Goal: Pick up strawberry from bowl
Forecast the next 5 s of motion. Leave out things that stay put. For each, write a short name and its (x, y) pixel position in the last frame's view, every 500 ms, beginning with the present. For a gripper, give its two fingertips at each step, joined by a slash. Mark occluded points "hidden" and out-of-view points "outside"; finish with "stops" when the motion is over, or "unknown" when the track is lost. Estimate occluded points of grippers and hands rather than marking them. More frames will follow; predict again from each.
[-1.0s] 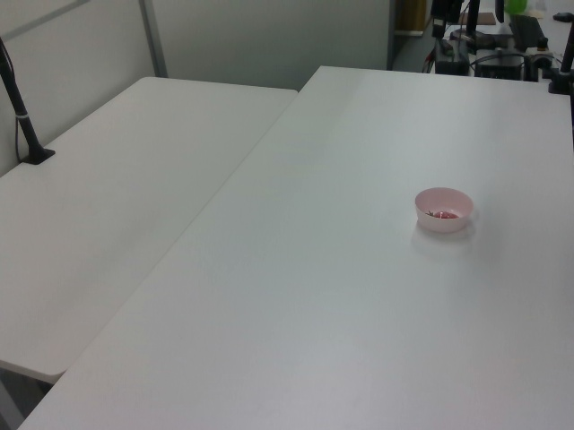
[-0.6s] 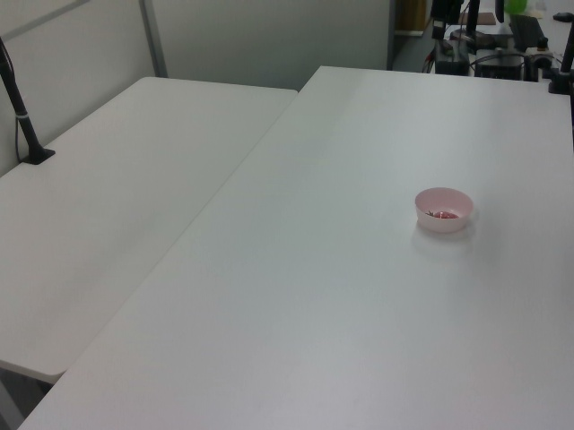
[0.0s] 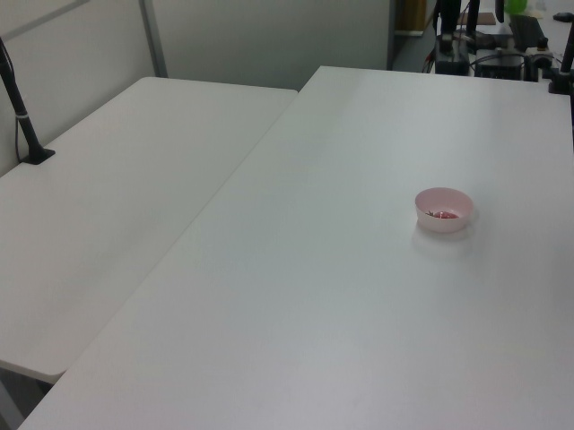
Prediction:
red strawberry: (442, 219) (442, 219) (442, 219) (442, 219) (442, 219) (442, 219) (442, 218) (442, 216) (441, 216) (440, 216) (437, 199)
gripper: (447, 36)/(445, 52) (451, 103)/(458, 118) (451, 156)/(458, 166) (439, 185)/(451, 201) (440, 191)/(453, 208) (442, 208)/(453, 221) (442, 215)/(451, 226) (440, 211)/(448, 222) (439, 209)/(448, 222) (441, 212)/(448, 221) (438, 202)/(445, 211)

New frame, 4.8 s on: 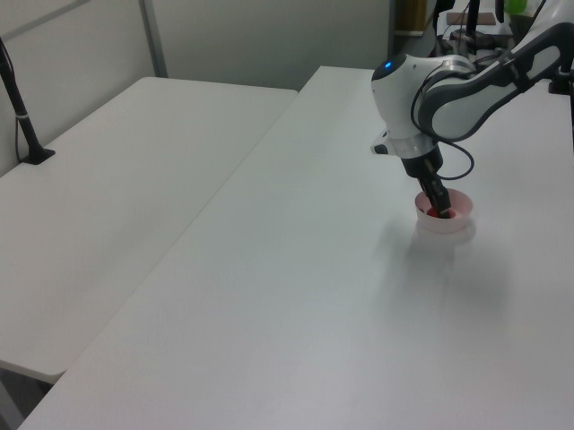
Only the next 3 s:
red strawberry: (439, 214) (434, 175) (435, 142) (437, 140) (435, 147) stops
gripper: (440, 210)/(447, 220) (434, 179)/(440, 188) (436, 132)/(437, 140) (441, 140)/(439, 148) (438, 137)/(436, 151) (430, 94)/(417, 112) (447, 55)/(429, 69)

